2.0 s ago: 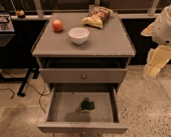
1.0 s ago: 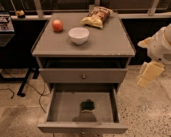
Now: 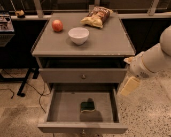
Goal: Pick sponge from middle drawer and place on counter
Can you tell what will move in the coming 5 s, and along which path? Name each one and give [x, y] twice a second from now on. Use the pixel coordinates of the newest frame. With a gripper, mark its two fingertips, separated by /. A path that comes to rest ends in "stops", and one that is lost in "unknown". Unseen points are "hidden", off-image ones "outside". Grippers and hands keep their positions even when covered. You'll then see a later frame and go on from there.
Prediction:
robot gripper with cream fingers: [122, 96]/[124, 60] [118, 96]/[120, 63] [118, 97]/[120, 63] [113, 101]/[117, 70] [110, 106]/[114, 76] [106, 109]/[112, 81] [103, 112]/[108, 86] [98, 114]/[102, 89] [97, 115]/[100, 90] [95, 115]/[100, 91] [91, 114]/[96, 91]

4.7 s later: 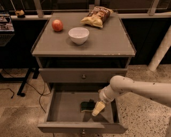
robot gripper with cream fingers: [94, 115]/[99, 91] [90, 113]/[94, 91] [87, 113]/[91, 91] [84, 113]/[89, 93] [84, 114]/[89, 94] [84, 115]/[90, 95] [83, 113]/[89, 95] [82, 110]/[89, 96] [82, 110]/[88, 96] [82, 110]/[88, 96] [82, 108]/[87, 96]

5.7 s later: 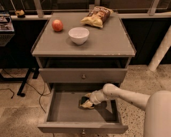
green and yellow sponge: [88, 102] [90, 101] [92, 100] [91, 99] [93, 98] [94, 94] [96, 87] [97, 82] [97, 80] [97, 66] [96, 48]
robot gripper with cream fingers: [81, 106]/[85, 96] [84, 105]/[86, 95] [86, 104]/[88, 93] [86, 103]/[87, 93] [86, 102]/[88, 91] [87, 99]/[89, 86] [88, 92]/[90, 79] [89, 88]/[90, 74] [89, 86]/[90, 71] [88, 74]/[89, 56] [86, 56]/[87, 37]

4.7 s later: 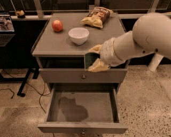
green and yellow sponge: [97, 62] [95, 42] [95, 34] [98, 30] [104, 25] [104, 26] [103, 29] [101, 33] [101, 37] [100, 39] [100, 40]
robot gripper with cream fingers: [87, 70]/[89, 51] [85, 50]/[87, 31] [85, 42]/[87, 23] [88, 38]/[90, 20] [94, 32]/[96, 15] [95, 32]/[97, 17] [94, 34]/[97, 20] [93, 38]/[97, 25] [92, 42]/[96, 29] [92, 44]/[96, 31] [92, 45]/[96, 32]

